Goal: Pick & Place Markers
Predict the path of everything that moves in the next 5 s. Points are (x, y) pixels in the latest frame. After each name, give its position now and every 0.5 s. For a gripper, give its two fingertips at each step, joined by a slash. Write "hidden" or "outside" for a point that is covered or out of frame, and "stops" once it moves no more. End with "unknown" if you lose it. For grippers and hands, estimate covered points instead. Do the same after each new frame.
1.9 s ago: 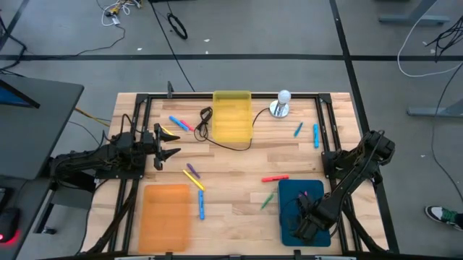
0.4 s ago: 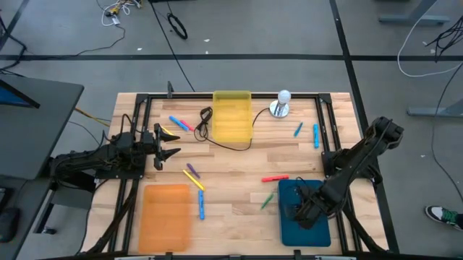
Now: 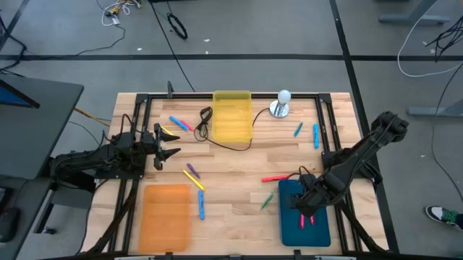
robot's right gripper: (298, 206)/(308, 205) (301, 198)/(311, 196) (297, 202)/(304, 197) (298, 202)/(304, 195) (297, 189)/(300, 180) (288, 179)/(289, 169) (281, 174)/(279, 164) (274, 176)/(272, 166) (271, 182)/(269, 173) (266, 184)/(264, 176) (266, 180)/(266, 178)

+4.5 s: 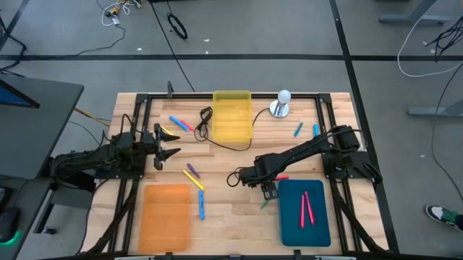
red marker: (275, 178) (274, 176) (274, 174) (272, 171) (265, 166) (263, 162) (262, 154) (258, 141) (249, 123) (246, 113) (244, 109)
robot's right gripper: (266, 184)/(264, 176) (266, 180)/(266, 178) (267, 178)/(266, 177) (264, 175)/(264, 173) (254, 168)/(254, 166) (252, 164)/(252, 163) (251, 155)/(251, 154) (246, 138)/(246, 137) (241, 116)/(241, 115) (238, 103)/(240, 102) (242, 97)/(243, 97)

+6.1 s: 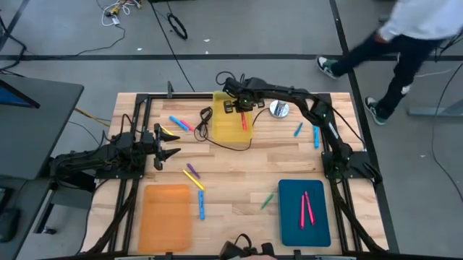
robot's right gripper: (242, 110)/(243, 110) (239, 111)/(245, 110) (233, 106)/(242, 104) (233, 106)/(242, 103) (247, 114)/(256, 111) (267, 123)/(276, 122) (283, 125)/(292, 124) (298, 132)/(308, 132) (309, 137)/(319, 138) (313, 134)/(321, 135) (313, 133)/(321, 134)

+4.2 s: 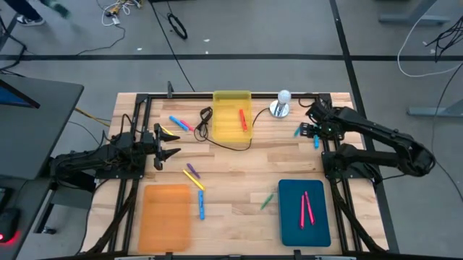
blue marker: (315, 136) (315, 136) (315, 136) (315, 136) (314, 135) (317, 127) (313, 115) (300, 111) (285, 113) (270, 109) (252, 108)
robot's right gripper: (310, 136)/(319, 137) (314, 134)/(323, 135) (311, 133)/(320, 134) (312, 134)/(320, 135) (311, 138)/(316, 138) (317, 132)/(319, 132) (312, 114)/(313, 114) (298, 109)/(299, 109) (284, 113)/(286, 113) (268, 108)/(270, 107) (252, 107)/(254, 107)

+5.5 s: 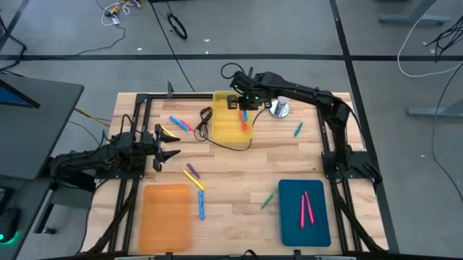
blue marker: (244, 110) (243, 115) (241, 121) stops
robot's right gripper: (243, 109)/(245, 109) (241, 119)/(243, 119) (240, 123)/(242, 123) (238, 123)/(243, 123) (230, 114)/(239, 113) (230, 113)/(238, 110) (243, 124)/(249, 118) (256, 133)/(262, 126) (260, 132)/(268, 128) (268, 125)/(277, 124) (278, 119)/(288, 121)

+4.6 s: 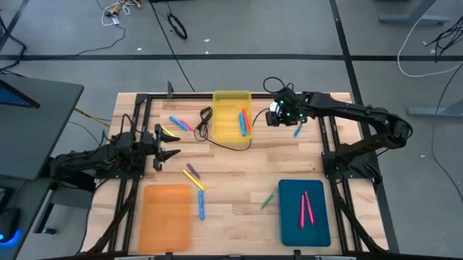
small teal pen: (298, 129) (298, 129) (298, 129) (298, 129) (298, 129) (298, 129) (298, 129) (297, 128) (296, 127) (295, 126) (288, 126)
robot's right gripper: (271, 123)/(280, 123) (279, 118)/(289, 121) (291, 118)/(301, 122) (299, 118)/(309, 122) (299, 120)/(309, 124) (297, 124)/(306, 128) (295, 127)/(304, 131) (294, 130)/(301, 132) (297, 131)/(297, 131) (294, 127)/(295, 127) (289, 128)/(290, 128)

